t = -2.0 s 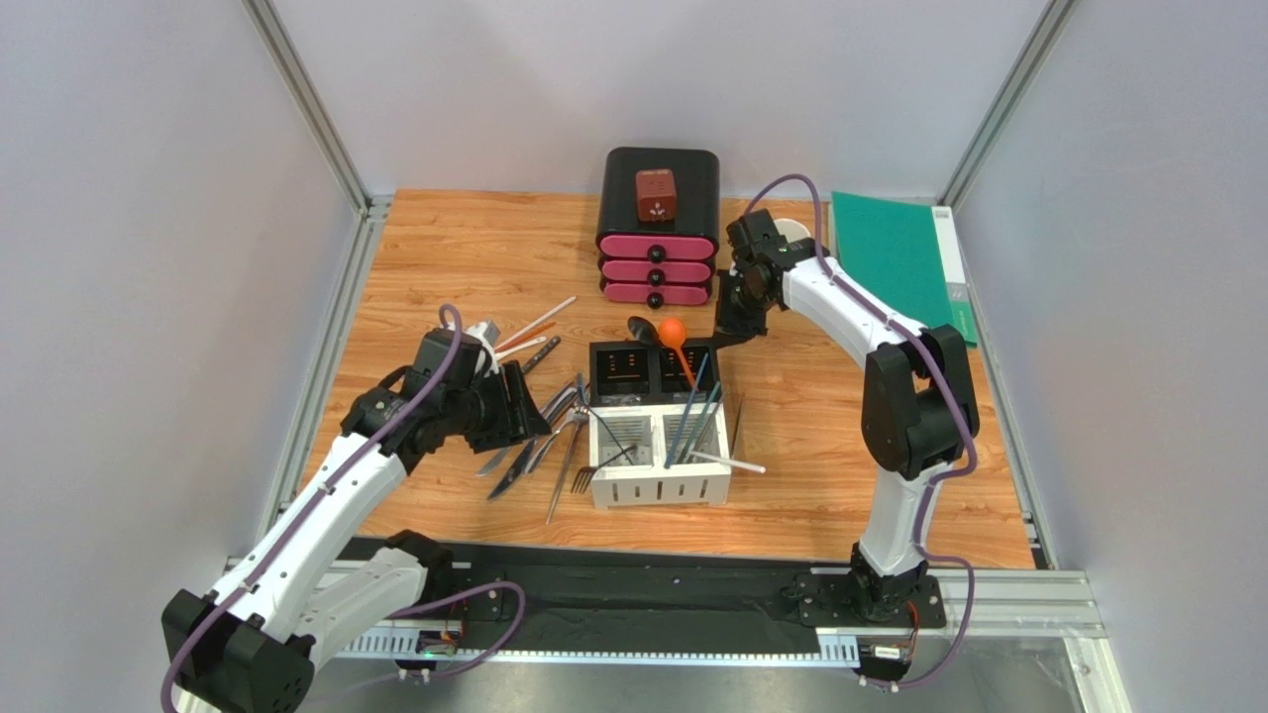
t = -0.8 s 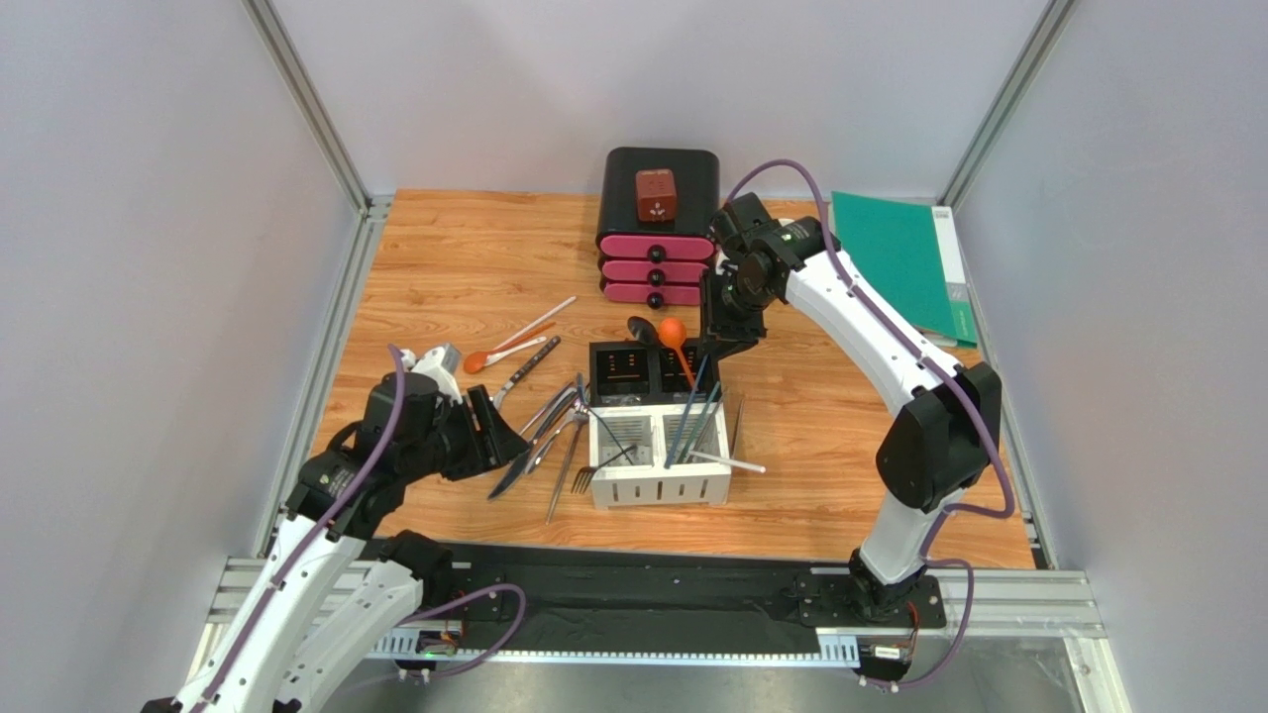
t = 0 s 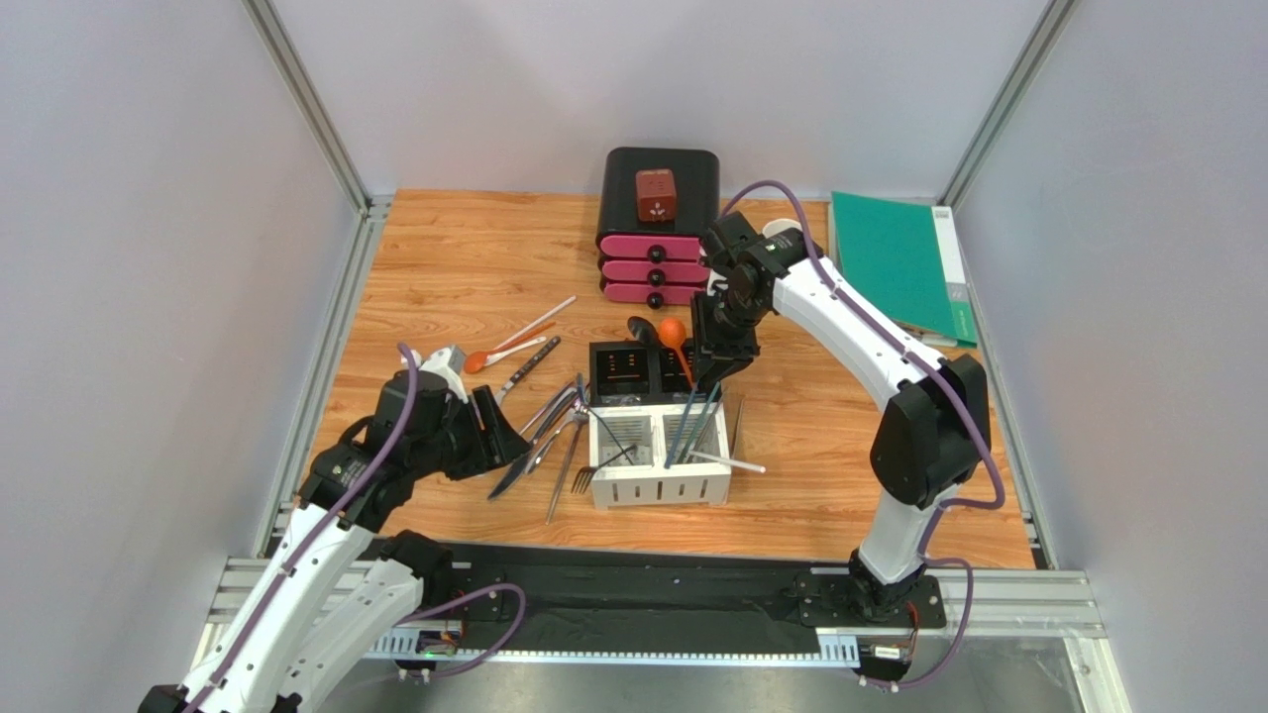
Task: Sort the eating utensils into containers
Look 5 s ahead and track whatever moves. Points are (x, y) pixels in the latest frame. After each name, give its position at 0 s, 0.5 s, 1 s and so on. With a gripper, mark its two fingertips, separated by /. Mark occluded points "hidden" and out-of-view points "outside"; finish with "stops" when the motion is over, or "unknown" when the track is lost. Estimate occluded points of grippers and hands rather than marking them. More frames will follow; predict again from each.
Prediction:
blue chopstick: (688, 410) (703, 412) (696, 393) (703, 388) (700, 378) (688, 397) (684, 406) (694, 407) (695, 414) (684, 412) (668, 418)
robot's left gripper: (500, 454)/(528, 445) (499, 453)/(527, 444) (501, 453)/(528, 444) (507, 455)/(534, 447) (517, 454)/(544, 448) (520, 456)/(547, 450) (532, 468)/(558, 465) stops
robot's right gripper: (696, 378)/(712, 379) (698, 384)/(699, 384) (685, 352)/(685, 352) (696, 361)/(696, 361) (694, 356)/(694, 356) (677, 358)/(677, 358) (676, 367)/(676, 367) (690, 370)/(690, 370) (693, 378)/(693, 378) (679, 369)/(686, 367) (684, 383)/(705, 377)

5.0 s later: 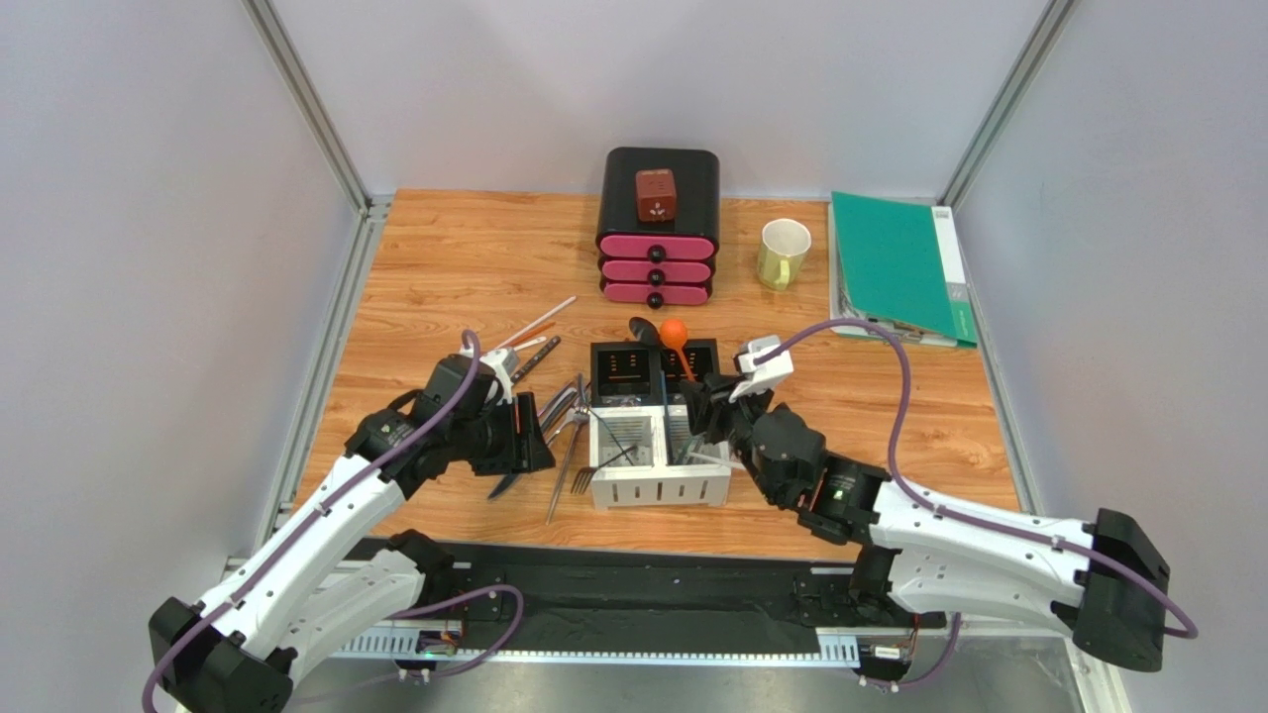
metal chopstick: hidden (735, 440) (735, 440) (735, 440) (735, 440) (745, 458) (764, 422) (752, 376) (709, 404) (687, 413) (691, 428)
robot's left gripper: (526, 463)/(553, 461) (531, 399)/(561, 398) (519, 377)/(549, 372) (505, 381)/(535, 373) (502, 388)/(532, 380) (494, 399)/(525, 390) (492, 400)/(522, 391) (489, 411)/(519, 404) (486, 422)/(515, 415) (478, 430)/(507, 423) (474, 430)/(504, 423)
robot's right gripper: (684, 383)/(706, 377) (816, 303)/(854, 313) (768, 378)/(795, 384) (732, 415)/(757, 420) (733, 427)/(752, 430) (741, 432)/(741, 432) (775, 363)/(775, 363) (759, 341)/(759, 341) (707, 362)/(708, 362) (683, 369)/(683, 369) (686, 399)/(688, 398)

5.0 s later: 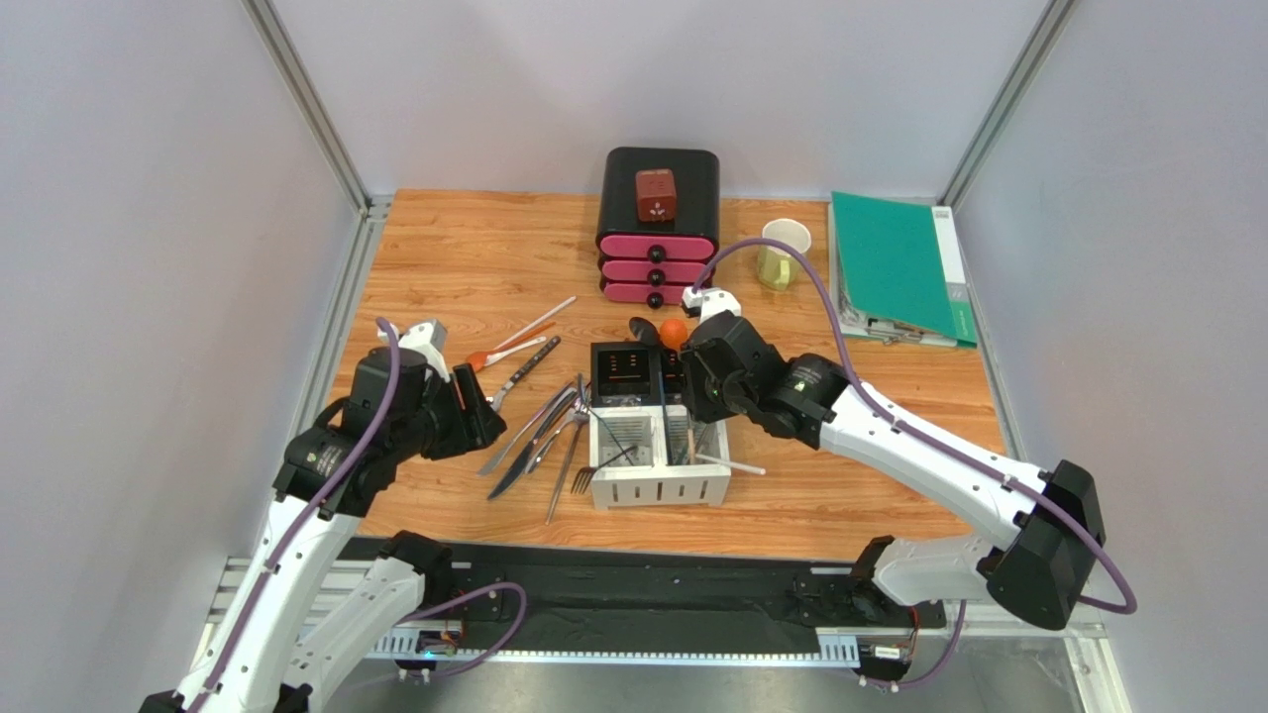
long silver fork: (567, 456) (567, 456) (567, 456) (567, 456) (567, 456) (567, 456) (565, 456) (570, 453) (566, 450) (556, 404) (551, 346)
robot's left gripper: (474, 430)/(504, 423) (476, 428)/(507, 421) (495, 410)/(528, 404) (520, 394)/(548, 391) (546, 422)/(571, 421) (560, 434)/(585, 435) (560, 438)/(576, 438) (574, 440)/(576, 440) (575, 440)/(575, 440) (522, 370)/(522, 370) (554, 327)/(554, 327)
robot's right gripper: (686, 400)/(691, 399) (690, 406)/(709, 401) (720, 310)/(747, 310) (778, 291)/(804, 296) (783, 297)/(807, 303) (788, 303)/(811, 309) (792, 304)/(814, 311) (800, 309)/(821, 316) (805, 317)/(825, 323) (803, 327)/(821, 333) (801, 337)/(818, 343)

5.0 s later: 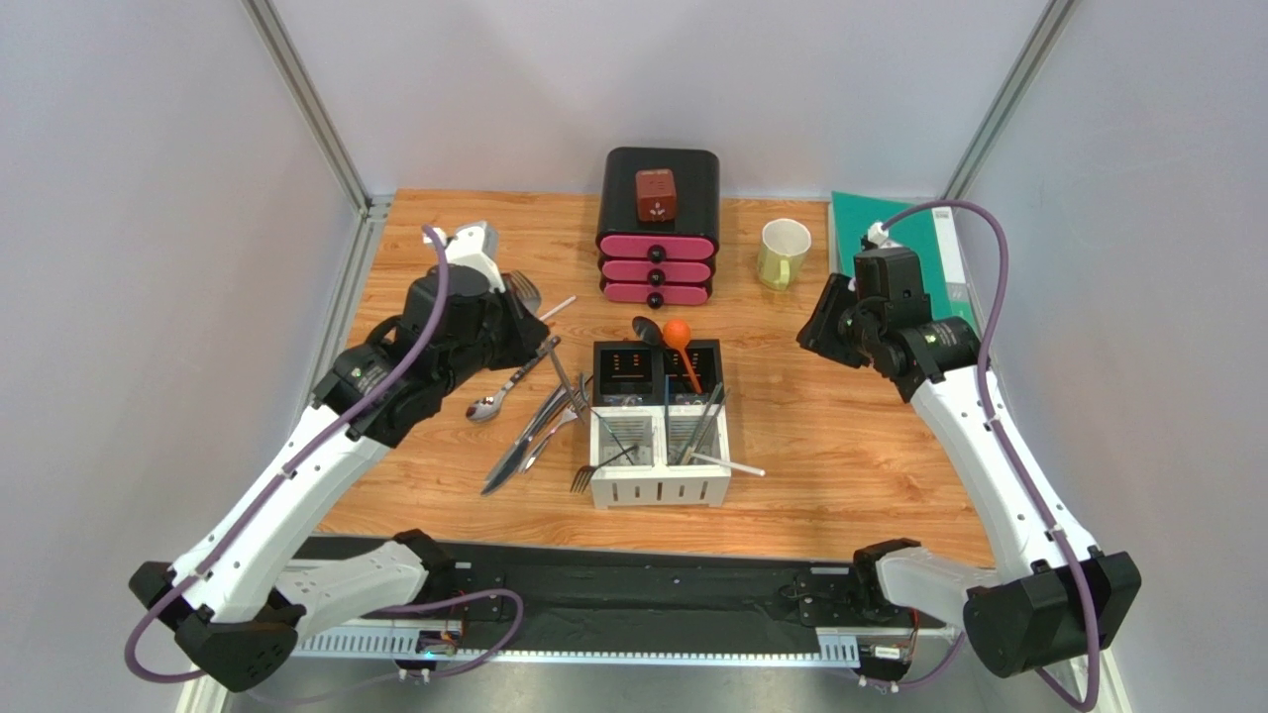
long silver fork: (549, 345) (606, 376) (620, 390) (617, 416) stops
robot's left gripper: (547, 327)/(547, 327) (606, 352)/(606, 352) (620, 371)/(620, 371) (616, 396)/(616, 396) (607, 421)/(617, 421) (570, 404)/(586, 404) (487, 392)/(509, 387) (501, 385)/(520, 381) (519, 385)/(546, 374) (521, 403)/(542, 387) (490, 403)/(509, 387)
robot's right gripper: (801, 337)/(818, 343) (794, 362)/(811, 368) (791, 364)/(805, 369) (787, 373)/(803, 379) (782, 377)/(797, 383) (784, 380)/(799, 385) (787, 380)/(808, 388) (781, 369)/(802, 376) stops

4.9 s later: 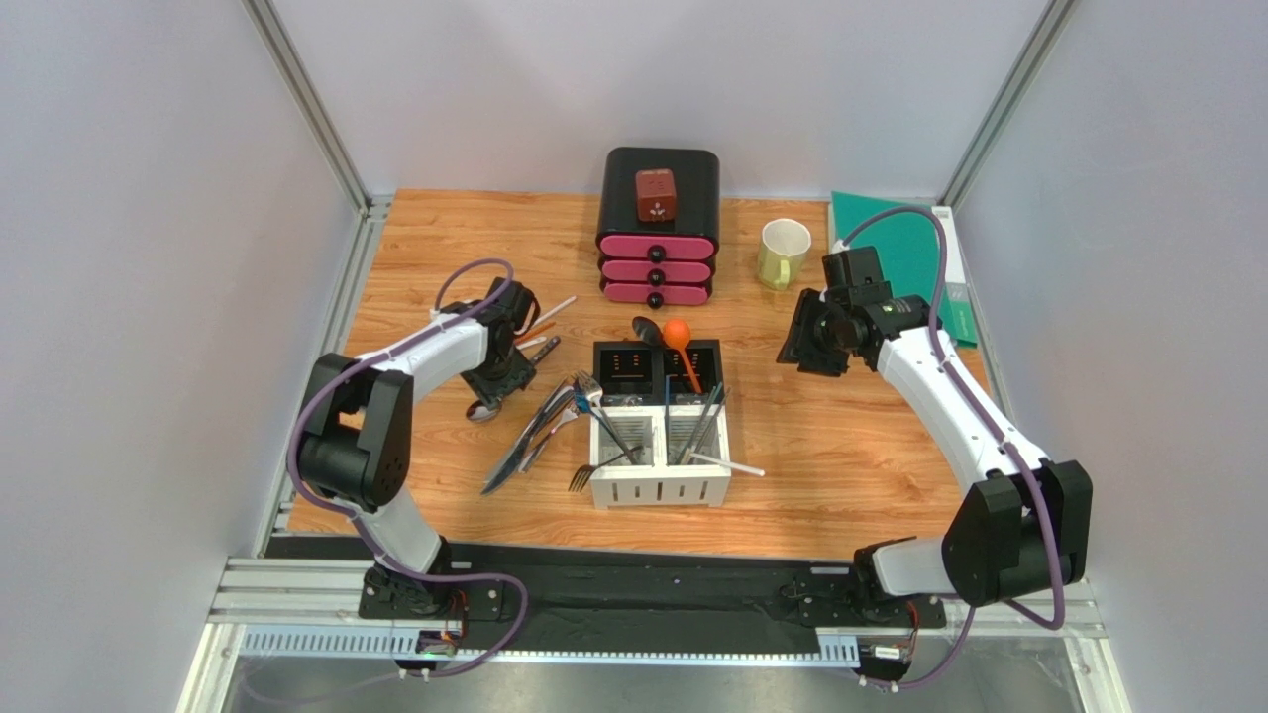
robot's left gripper: (498, 404)/(518, 388) (487, 396)/(504, 381) (508, 383)/(525, 368) (522, 361)/(531, 344) (515, 373)/(521, 356) (510, 380)/(516, 364) (514, 377)/(519, 363) (513, 378)/(516, 363) (520, 377)/(523, 361) (513, 377)/(514, 361) (509, 383)/(510, 367)

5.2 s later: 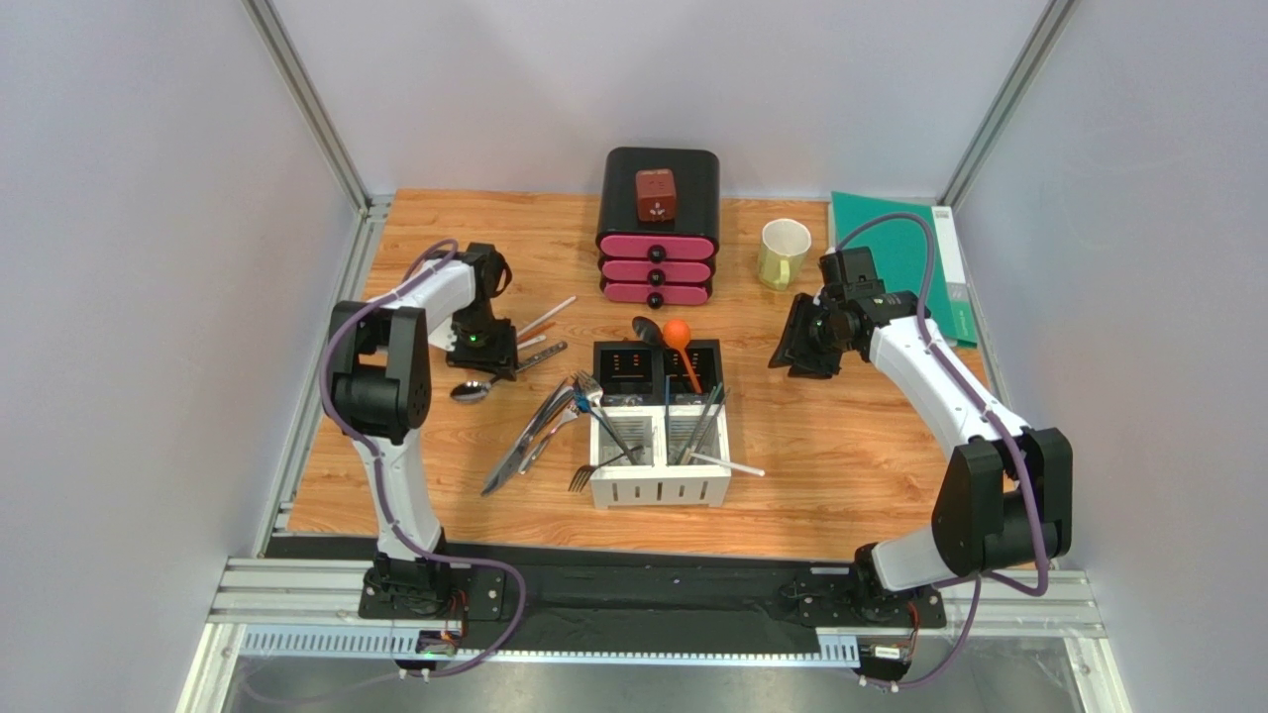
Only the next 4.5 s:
metal spoon with dark handle: (509, 370) (495, 404) (480, 402) (469, 351) (501, 310) (579, 287) (660, 277) (684, 323) hidden hidden
slim orange spoon: (509, 347) (519, 272) (519, 271) (519, 271) (519, 271) hidden hidden (519, 271) stops
silver knife: (523, 436) (462, 467) stops
robot's left gripper: (511, 379)/(513, 367) (496, 406)/(496, 406) (479, 402)/(479, 402) (467, 339)/(467, 339) (481, 299)/(481, 299) (562, 271)/(562, 271) (666, 272)/(666, 272) (695, 311)/(695, 311) (702, 339)/(702, 339) (704, 348)/(704, 348)

